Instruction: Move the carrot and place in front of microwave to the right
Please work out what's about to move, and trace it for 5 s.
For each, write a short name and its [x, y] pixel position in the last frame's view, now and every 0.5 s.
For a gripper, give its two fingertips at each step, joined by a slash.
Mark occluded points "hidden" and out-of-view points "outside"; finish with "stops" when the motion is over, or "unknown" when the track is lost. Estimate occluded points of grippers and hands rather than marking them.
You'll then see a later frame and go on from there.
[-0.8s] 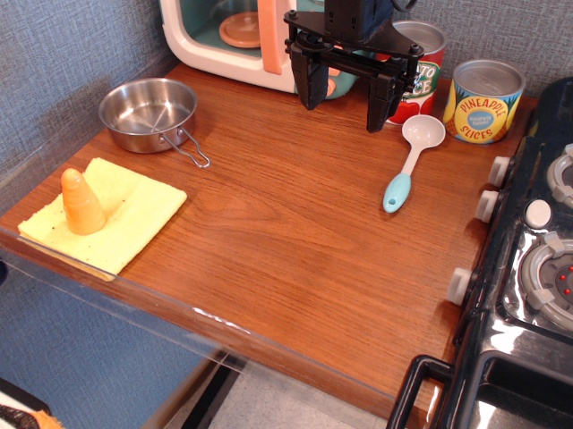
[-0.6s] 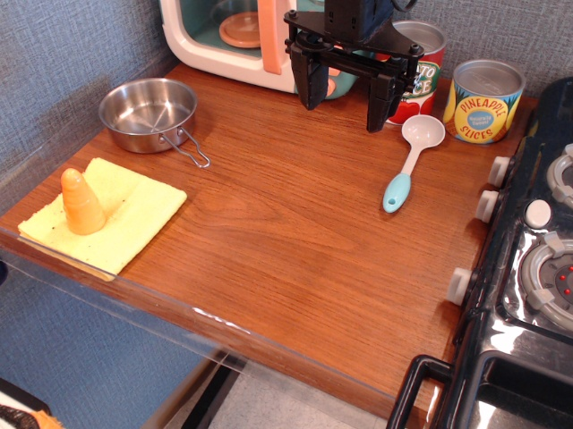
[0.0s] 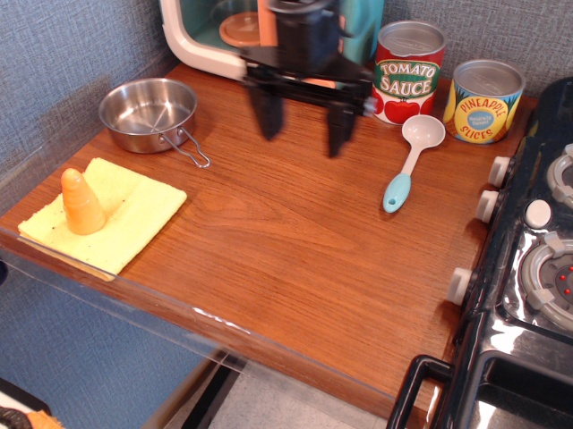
orange toy carrot: [82, 204] [82, 204] [82, 204] [82, 204] [82, 204] [85, 206] [107, 158] [187, 126] [263, 117] [294, 126] [295, 126]
black robot gripper: [269, 137]/[334, 156] [123, 150]/[186, 165] [21, 175]/[80, 186] [37, 189]/[95, 203] [52, 204]/[111, 219] [59, 210]/[99, 221] [80, 164]/[120, 174] [163, 131]/[198, 139] [241, 122]/[272, 127] [270, 132]/[303, 138] [259, 132]/[309, 140]

